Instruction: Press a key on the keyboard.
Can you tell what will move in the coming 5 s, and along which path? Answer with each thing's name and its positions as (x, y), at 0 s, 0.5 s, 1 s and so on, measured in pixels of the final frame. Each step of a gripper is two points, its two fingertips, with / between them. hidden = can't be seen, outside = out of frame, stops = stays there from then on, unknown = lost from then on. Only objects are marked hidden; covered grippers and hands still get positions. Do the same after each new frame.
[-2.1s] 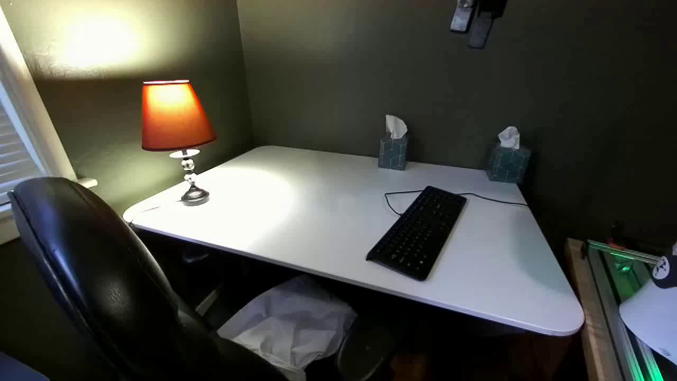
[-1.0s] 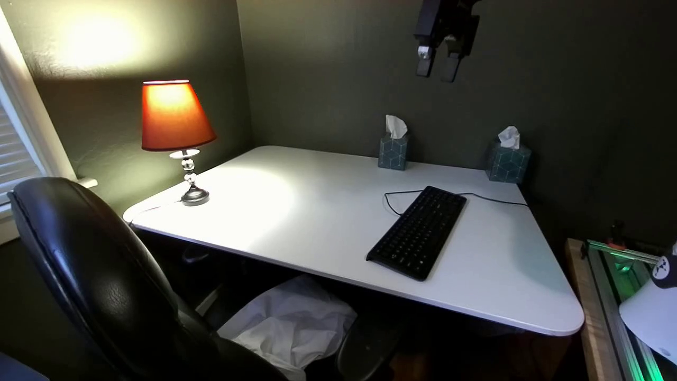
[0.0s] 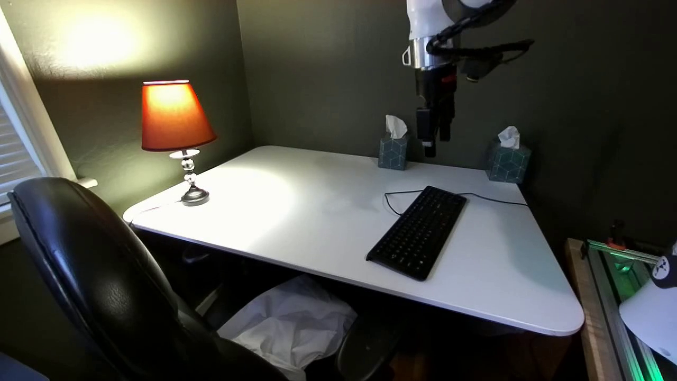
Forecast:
gripper: (444, 141)/(431, 156) (453, 158)/(441, 174) (451, 164)/(440, 180) (453, 193)/(449, 201) (452, 209)/(452, 210) (451, 215)/(451, 215) (447, 218)/(447, 218) (443, 221)/(443, 221) (440, 223)/(440, 223) (437, 225)/(437, 225) (434, 227)/(434, 227)

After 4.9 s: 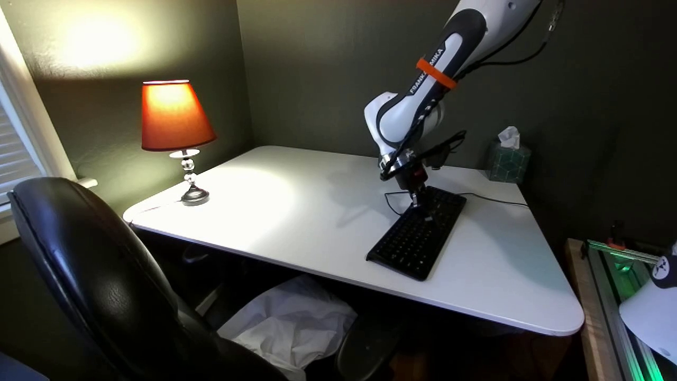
gripper: (435, 226)/(435, 226) (433, 229)/(433, 229) (433, 230)/(433, 230) (433, 231)/(433, 231) (433, 231)/(433, 231) (433, 231)/(433, 231) (433, 231)/(433, 231) (432, 230)/(432, 230) (431, 227)/(431, 227) (432, 220)/(430, 226) (429, 203)/(422, 218)

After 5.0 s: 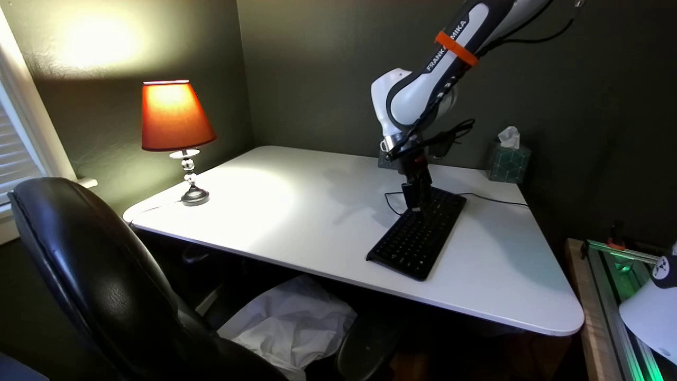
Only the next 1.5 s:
gripper: (429, 203)/(422, 218) (432, 188)/(423, 204) (439, 174)/(430, 189) (446, 165)/(436, 179)

